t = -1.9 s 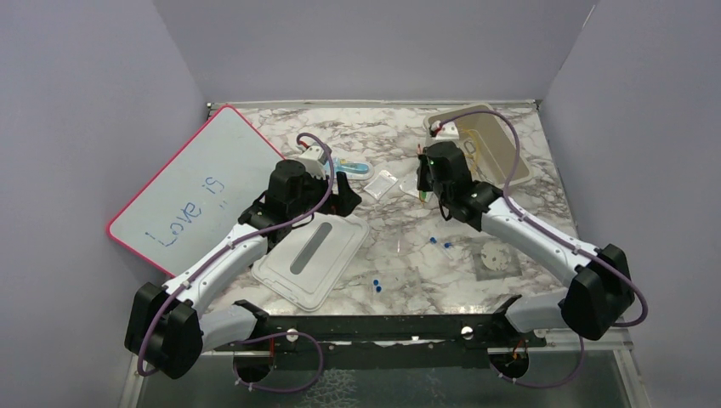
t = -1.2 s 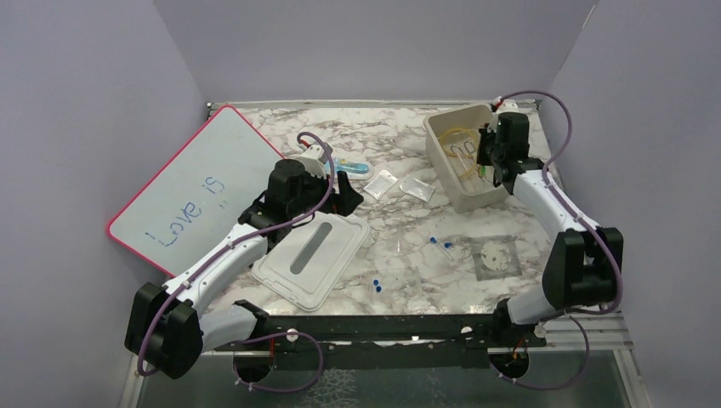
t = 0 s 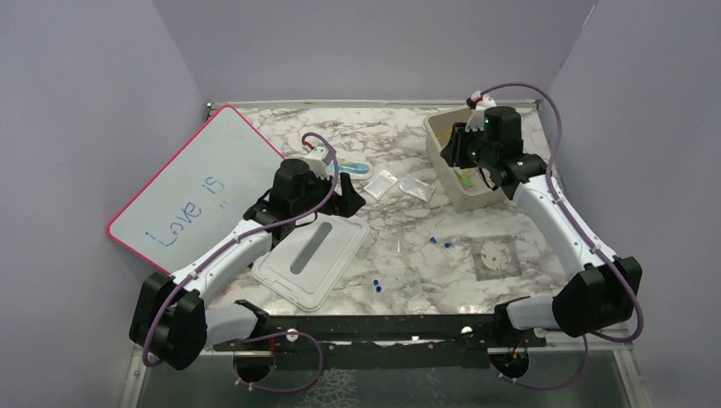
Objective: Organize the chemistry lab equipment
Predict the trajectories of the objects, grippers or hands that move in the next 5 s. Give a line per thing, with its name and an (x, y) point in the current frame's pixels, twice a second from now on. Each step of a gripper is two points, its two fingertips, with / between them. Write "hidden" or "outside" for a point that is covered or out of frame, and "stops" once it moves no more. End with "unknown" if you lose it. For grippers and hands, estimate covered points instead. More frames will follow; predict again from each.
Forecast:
blue-capped test tube: (439, 250) (439, 250) (439, 250) (439, 250) (426, 224) (391, 182) (389, 180) (386, 186) (384, 192) (382, 198) (392, 200)
robot's left gripper: (341, 195)/(365, 201) (342, 190)/(366, 198) (339, 182)/(364, 191) (339, 182)/(364, 191) (344, 187)/(368, 195) (382, 203)/(400, 211) (393, 198)/(400, 201) (392, 199)/(393, 199) (387, 209)/(388, 210) (386, 211)/(387, 212) (364, 189)/(383, 206)
robot's right gripper: (441, 153)/(451, 152) (424, 218)/(433, 217) (434, 238)/(442, 237) (432, 241)/(438, 240) (422, 213)/(425, 212) (399, 176)/(401, 176) (394, 178)/(395, 178) (393, 183)/(401, 182) (389, 189)/(397, 187) (387, 192)/(390, 191) (393, 188)/(396, 187)

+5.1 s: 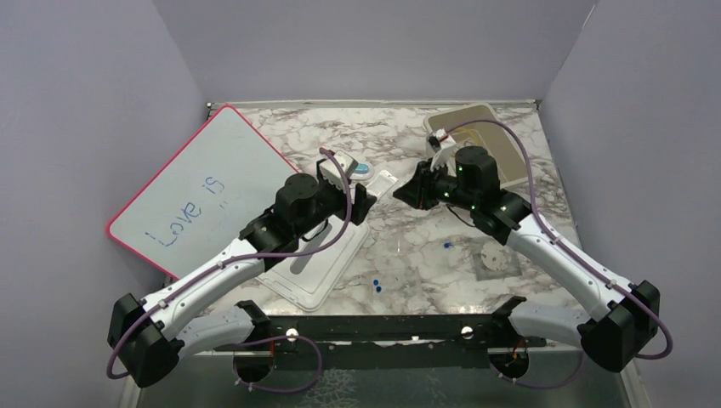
blue-capped test tube: (394, 201) (391, 240) (386, 261) (385, 270) (385, 280) stops
robot's left gripper: (354, 182)/(376, 197) (338, 164)/(365, 169) (328, 171)/(353, 172) (322, 181)/(348, 184) stops
robot's right gripper: (395, 193)/(398, 192) (391, 229)/(394, 227) (390, 256)/(393, 253) (385, 261)/(387, 258) (384, 278)/(386, 275) (384, 277)/(386, 274) (382, 279)/(385, 273) (382, 278)/(388, 270) (384, 245)/(398, 237) (431, 222)/(447, 226) (451, 239)/(464, 246)

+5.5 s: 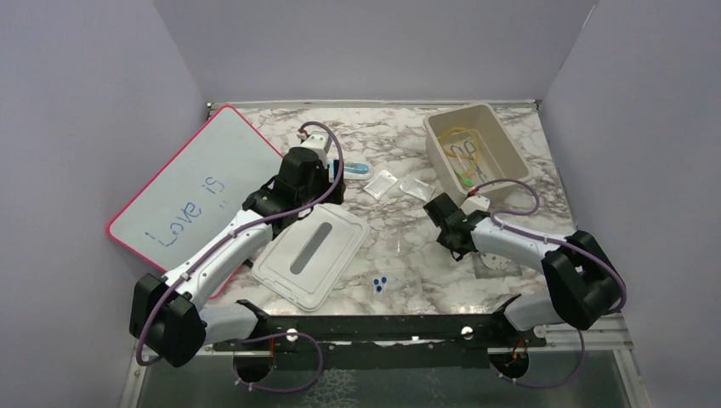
blue-capped test tube: (452, 255) (439, 248) (411, 234) (389, 220) (389, 212) (389, 203) (393, 182) (395, 173) (395, 169) stops
robot's left gripper: (318, 182)/(344, 186) (321, 184)/(347, 188) (346, 189)/(372, 194) (380, 199)/(391, 197) (385, 208)/(387, 207) (387, 201)/(388, 201) (390, 167)/(391, 167) (390, 161)/(390, 160) stops
robot's right gripper: (449, 238)/(457, 242) (448, 240)/(451, 242) (411, 220)/(414, 220) (390, 225)/(392, 222) (388, 226)/(389, 223) (386, 219)/(391, 212) (399, 181)/(399, 183) (403, 174)/(401, 176) stops

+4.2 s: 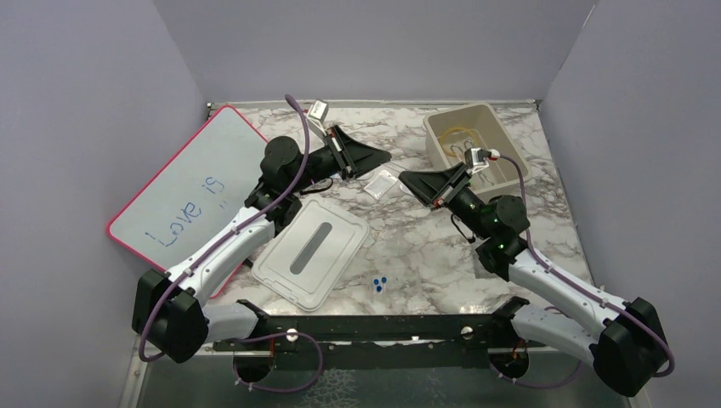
blue-capped test tube: (395, 167) (395, 167) (391, 171) (404, 204) (421, 234) hidden hidden hidden hidden hidden (384, 287)
robot's left gripper: (390, 154)/(390, 153) (389, 156)/(390, 155) (384, 161)/(388, 155) (328, 164)/(353, 162) (305, 172)/(334, 173) stops
robot's right gripper: (403, 171)/(402, 172) (404, 169)/(402, 171) (402, 173)/(402, 173) (412, 202)/(414, 202) (420, 258)/(423, 257) (400, 283)/(404, 281) (391, 284)/(394, 282) (385, 284)/(389, 282) (385, 285)/(390, 282) (383, 287)/(392, 282) (384, 281)/(391, 278)

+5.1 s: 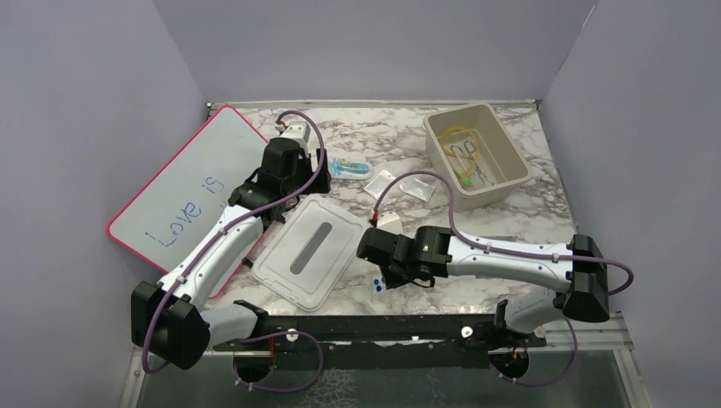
clear plastic funnel: hidden hidden hidden hidden hidden hidden hidden (399, 238) (399, 236) (400, 213) (434, 159)
robot's left gripper: (300, 175)/(329, 176) (300, 175)/(328, 176) (300, 175)/(329, 176) (300, 175)/(329, 176) (300, 175)/(329, 176) (308, 179)/(336, 181) (311, 180)/(339, 182) stops
robot's right gripper: (387, 279)/(393, 277) (394, 275)/(399, 274) (390, 277)/(394, 275) (391, 281)/(394, 280) (398, 259)/(404, 257) (395, 229)/(413, 227) (394, 230)/(410, 224) (403, 241)/(418, 235) (401, 235)/(407, 232) (403, 212)/(403, 212) (434, 151)/(434, 151)

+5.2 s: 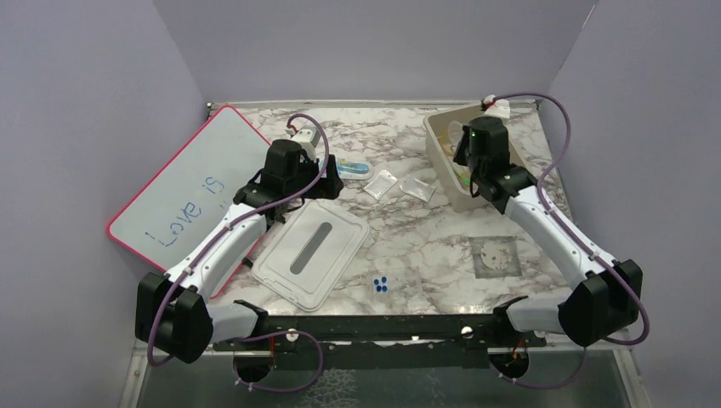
clear plastic funnel: (456, 135) (463, 158) stops
robot's right gripper: (462, 143)/(462, 143) (468, 169)/(468, 169) (462, 155)/(472, 159) (406, 147)/(422, 147) (391, 178)/(406, 176) (397, 184)/(411, 183) (408, 185)/(408, 185) (409, 153)/(409, 153) (403, 182)/(426, 180) (406, 192)/(429, 191) (410, 190)/(412, 190)

